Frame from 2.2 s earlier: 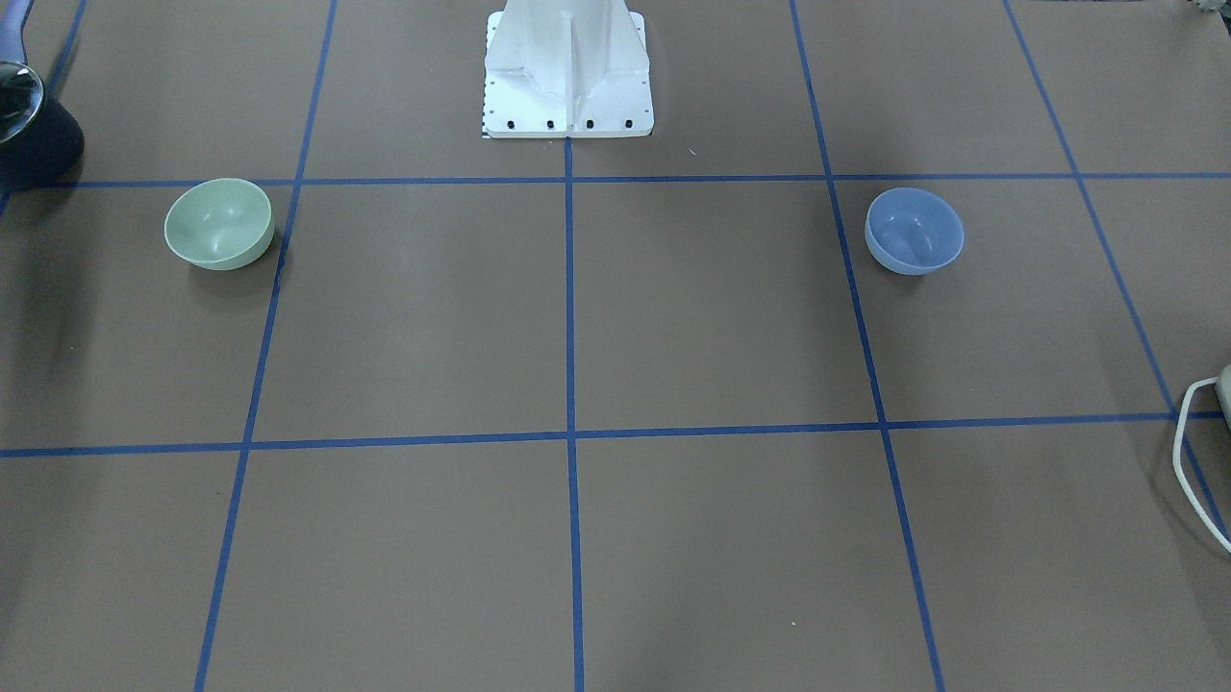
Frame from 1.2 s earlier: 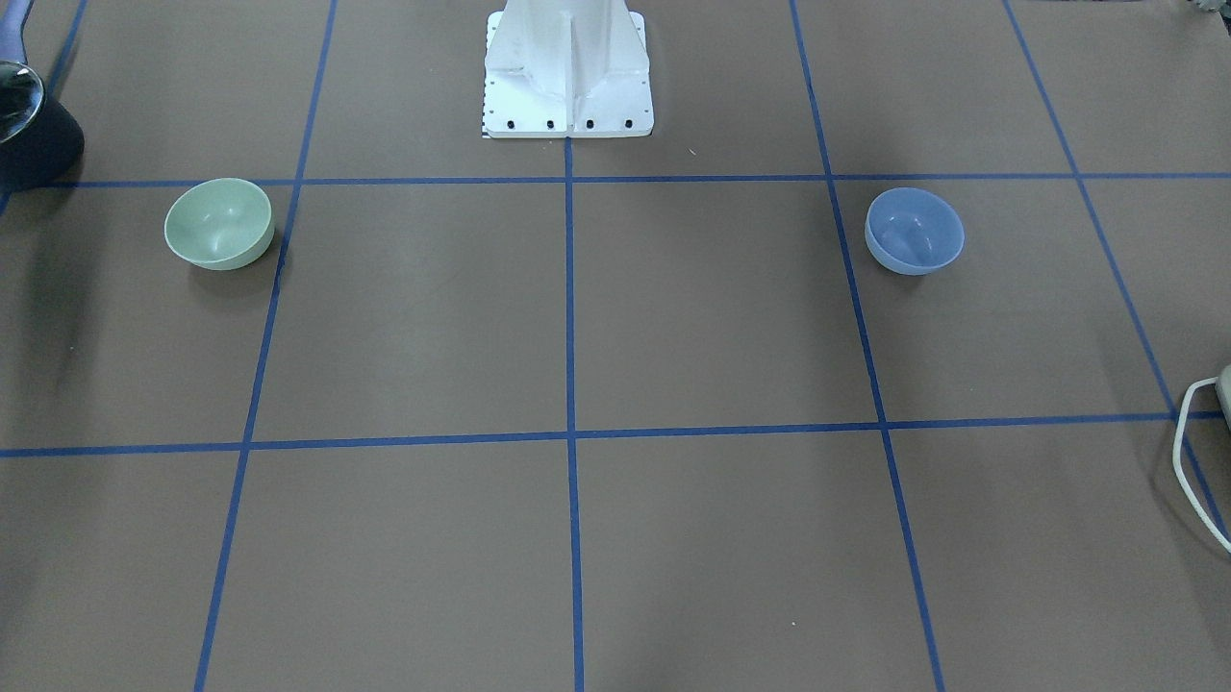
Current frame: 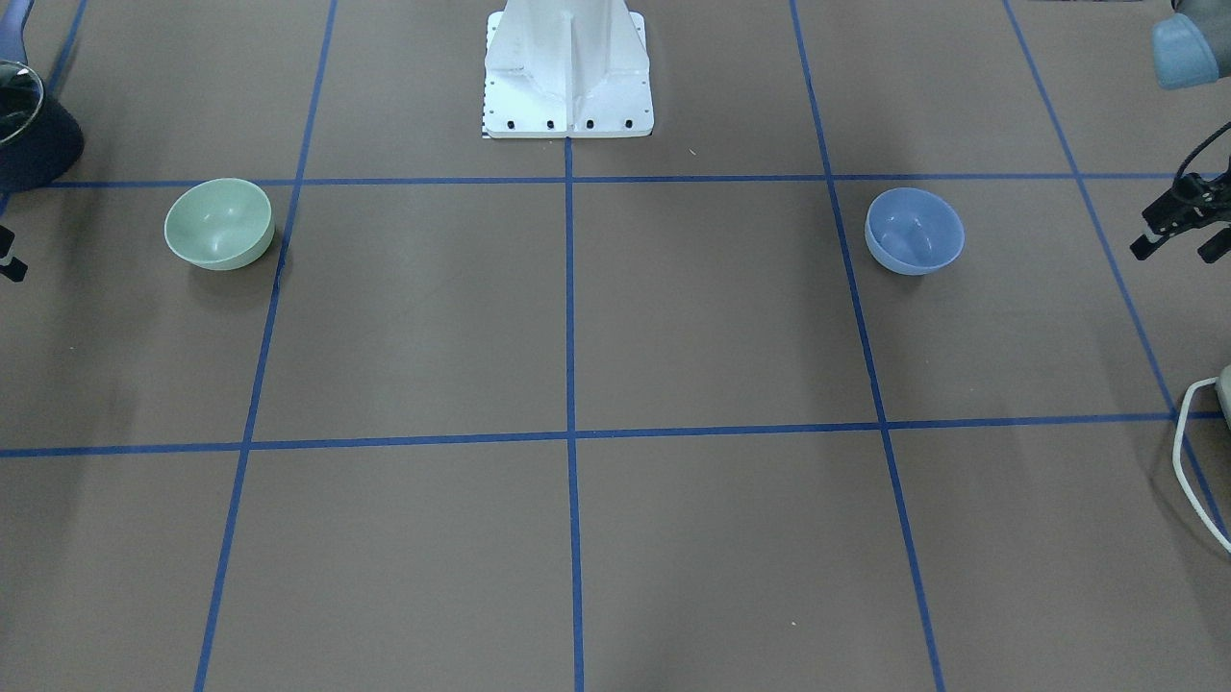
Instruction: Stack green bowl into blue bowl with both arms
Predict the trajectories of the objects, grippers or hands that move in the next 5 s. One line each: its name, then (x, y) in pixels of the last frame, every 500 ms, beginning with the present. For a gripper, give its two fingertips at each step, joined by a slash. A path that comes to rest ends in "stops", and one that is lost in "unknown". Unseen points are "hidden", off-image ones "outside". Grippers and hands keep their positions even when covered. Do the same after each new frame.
green bowl: (219, 223) (219, 223) (219, 223) (219, 223) (219, 223) (219, 223) (219, 223) (218, 224) (219, 227) (231, 242) (244, 257)
blue bowl: (914, 231) (914, 231) (914, 231) (914, 231) (914, 231) (914, 231) (914, 231) (910, 238) (900, 244) (845, 247) (789, 250)
robot's left gripper: (1201, 259)/(1137, 255) (1122, 267)/(1062, 263) (1051, 268)/(995, 265) (1016, 247)/(962, 245) (985, 244)/(933, 242) (979, 243)/(927, 241) (964, 248)/(931, 246) (950, 249)/(941, 249) (945, 250)/(943, 250) (919, 240)/(917, 239) (839, 253)/(837, 253)
robot's right gripper: (22, 277)/outside (116, 271)/(49, 277) (168, 261)/(104, 265) (174, 245)/(111, 251) (186, 238)/(123, 244) (203, 235)/(141, 240) (204, 236)/(151, 240) (187, 240)/(182, 241) (191, 240)/(186, 240) (196, 238)/(192, 239) (210, 266)/(207, 267)

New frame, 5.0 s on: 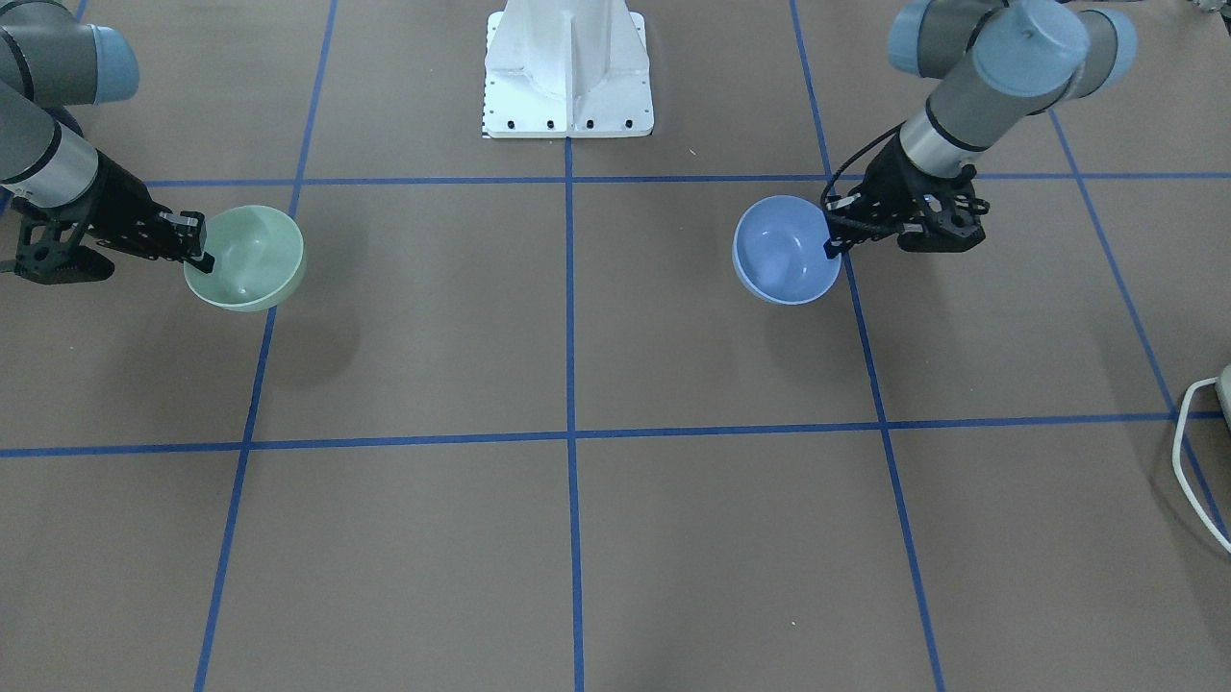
green bowl: (244, 258) (291, 267) (338, 277) (373, 285) (379, 286) (422, 284) (483, 277) (513, 272) (544, 266) (555, 269) (553, 279)
blue bowl: (787, 250) (704, 264) (621, 278) (561, 289) stops
robot's left gripper: (835, 254)/(833, 254) (705, 272)/(703, 272) (633, 282)/(630, 282) (612, 287)/(610, 287) (610, 285)/(604, 285) (711, 269)/(650, 268) (958, 285)/(890, 274) (1144, 263)/(1072, 248) (1171, 248)/(1101, 233) stops
robot's right gripper: (211, 268)/(208, 268) (259, 296)/(256, 296) (318, 296)/(315, 296) (331, 293)/(327, 293) (331, 295)/(327, 295) (375, 293)/(371, 293) (479, 278)/(476, 278) (525, 267)/(522, 266) (511, 265)/(507, 264) (519, 271)/(516, 271) (517, 280)/(514, 280)

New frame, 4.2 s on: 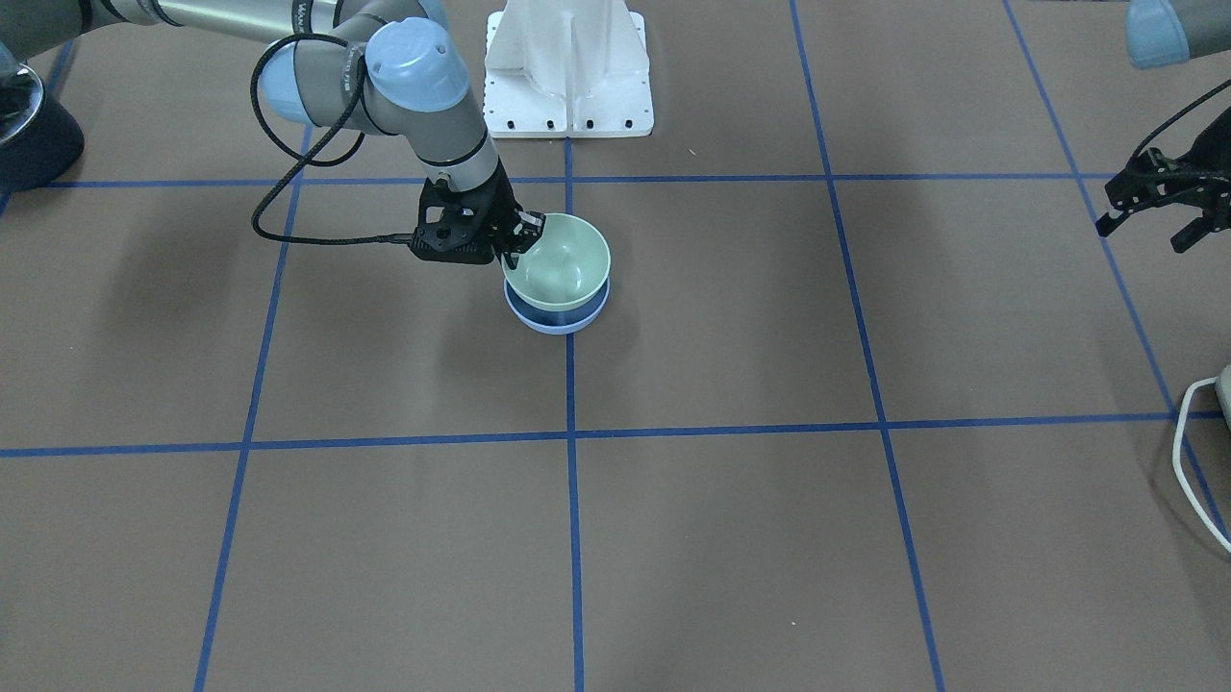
green bowl: (556, 263) (554, 273) stops
robot's left gripper: (1172, 248)/(1101, 233) (1172, 247)/(1102, 232) (1174, 243)/(1105, 228) (1175, 244)/(1106, 229) (1175, 246)/(1106, 232) (1175, 247)/(1106, 233) (1175, 247)/(1106, 233) (1176, 247)/(1107, 233) (1217, 254)/(1146, 240) outside/(1192, 260) outside
robot's right gripper: (514, 267)/(510, 267) (520, 273)/(517, 272) (511, 288)/(508, 287) (506, 295)/(503, 295) (514, 286)/(511, 286) (516, 284)/(512, 284) (531, 285)/(495, 284) (517, 305)/(450, 306) (316, 387)/(237, 394) (82, 435)/outside outside

